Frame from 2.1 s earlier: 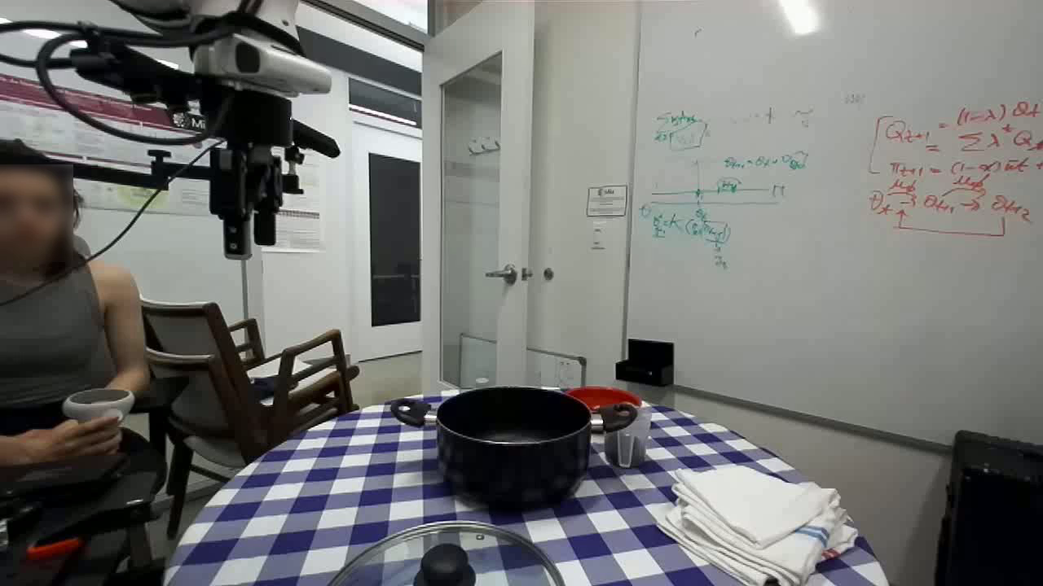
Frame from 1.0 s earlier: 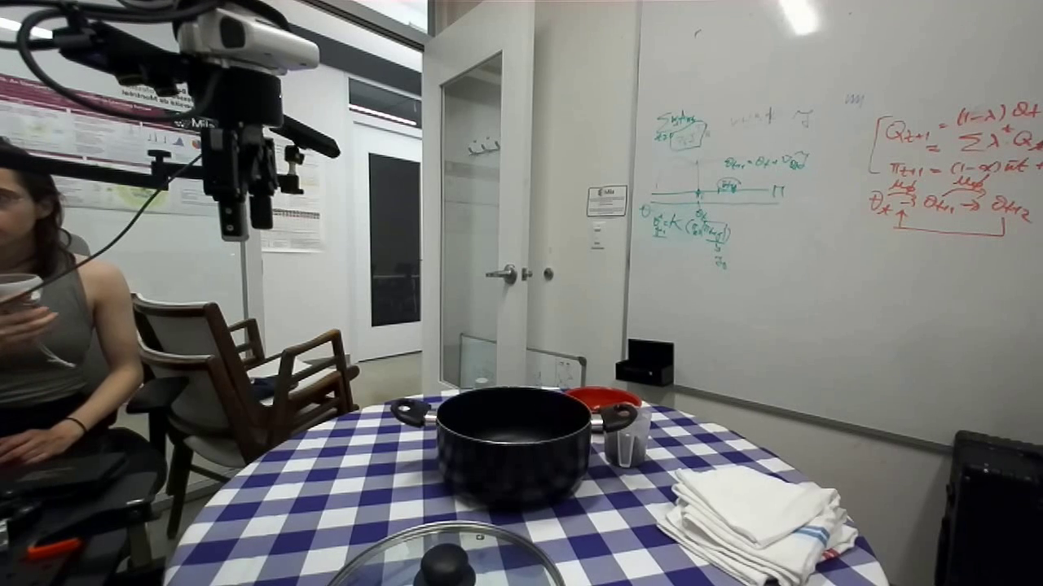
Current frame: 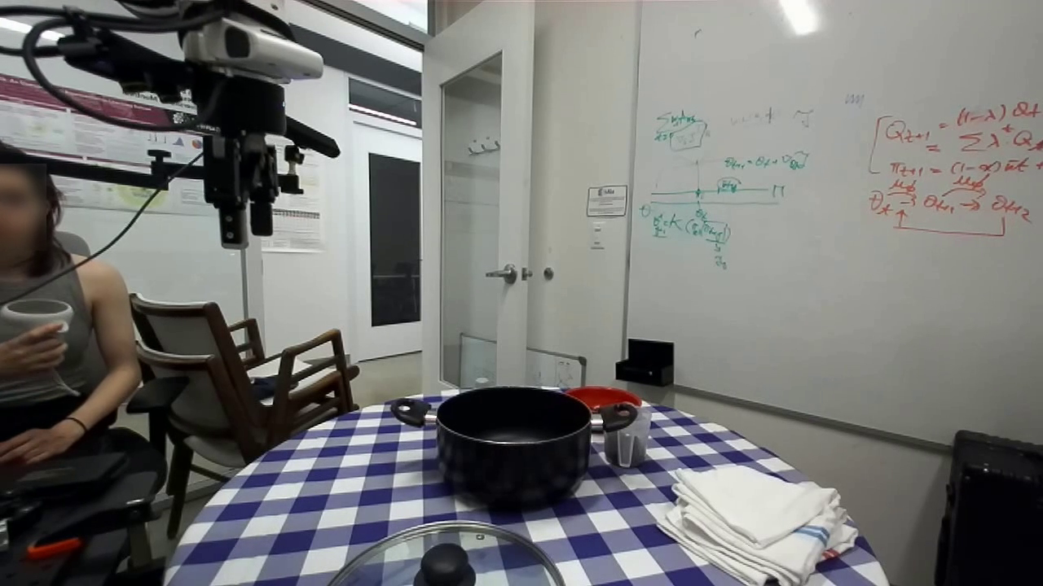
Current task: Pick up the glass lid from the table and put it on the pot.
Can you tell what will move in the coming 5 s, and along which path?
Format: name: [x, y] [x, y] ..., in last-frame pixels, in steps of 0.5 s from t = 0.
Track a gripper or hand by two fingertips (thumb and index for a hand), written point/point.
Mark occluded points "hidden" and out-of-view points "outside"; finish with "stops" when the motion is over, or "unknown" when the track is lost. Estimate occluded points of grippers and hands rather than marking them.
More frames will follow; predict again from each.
white cup: [36, 322] [68, 375] [77, 420] [55, 442] [43, 458] [39, 470] hidden hidden hidden hidden [30, 454]
human hand on the left: [23, 334]/[64, 324] [48, 387]/[87, 374] [47, 427]/[88, 421] [16, 443]/[61, 449] outside outside outside outside outside outside outside
gripper: [237, 248]/[264, 238] [283, 320]/[308, 301] [349, 404]/[378, 377] [370, 481]/[406, 443] [390, 520]/[431, 476] [403, 552]/[450, 504] [408, 572]/[457, 524] [410, 584]/[459, 535] outside/[462, 541] outside/[452, 560] outside/[452, 561]

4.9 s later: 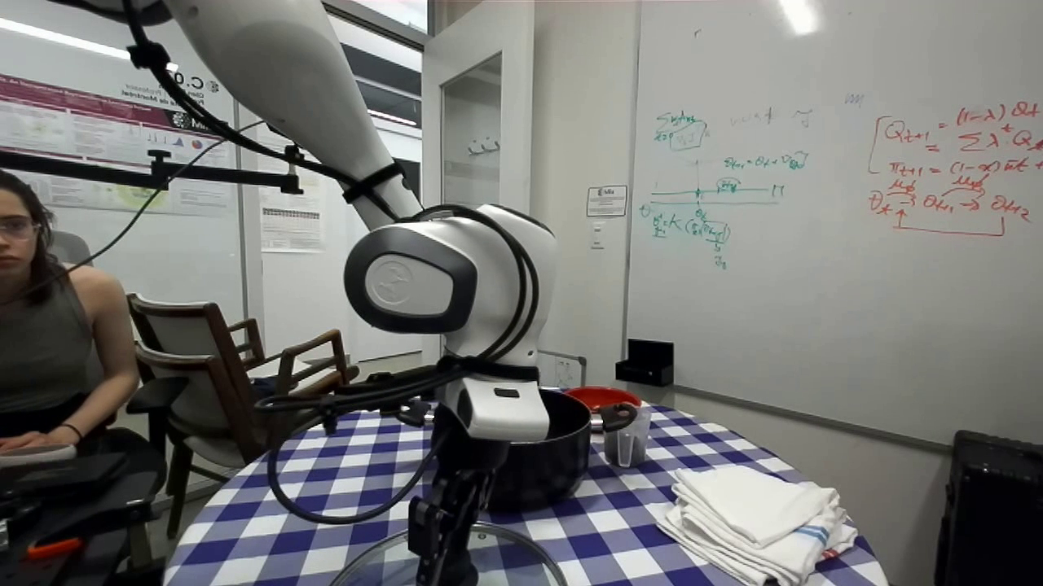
glass lid with black knob: [448, 578] [447, 576] [424, 492] [425, 342] [445, 311] [471, 332] [485, 346] [499, 371] [518, 397] stops
white cup: [33, 467] [21, 370] [86, 308] [156, 321] [199, 345] [220, 360] [219, 383] [220, 405] [223, 405] [217, 402] [210, 403]
human hand on the left: outside [4, 373]/[28, 367] [72, 309]/[112, 300] [144, 326]/[180, 316] [190, 350]/[225, 341] [214, 365]/[246, 357] [214, 386]/[245, 377] [215, 409]/[246, 399] [218, 409]/[249, 399] [212, 407]/[243, 397] [206, 408]/[236, 398]
gripper: outside/[452, 561] outside/[450, 564] [410, 454]/[435, 438] [413, 299]/[423, 298] [443, 285]/[442, 286] [474, 310]/[466, 309] [489, 325]/[479, 323] [503, 351]/[492, 348] [519, 378]/[508, 374] stops

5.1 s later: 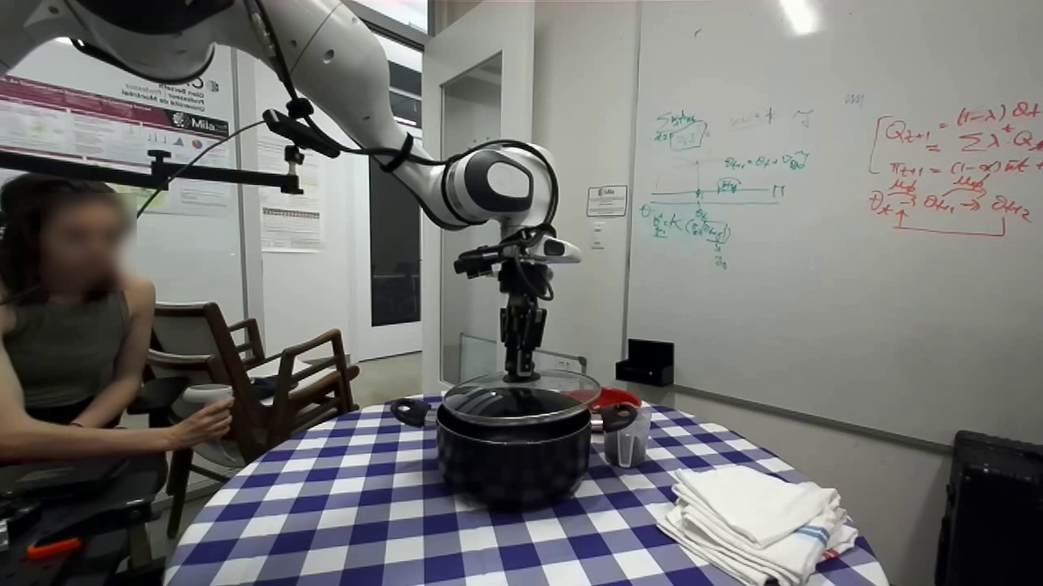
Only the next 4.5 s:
white cup: [209, 404] [202, 407] [199, 406] [198, 406] [197, 409] [199, 409] [197, 411] [197, 413] [190, 405] [183, 396]
human hand on the left: [204, 409]/[235, 399] [198, 412]/[227, 402] [194, 411]/[225, 402] [193, 411]/[224, 402] [192, 414]/[223, 406] [193, 416]/[224, 408] [192, 418]/[223, 410] [192, 420]/[223, 412] [184, 411]/[217, 401] [176, 402]/[210, 391]

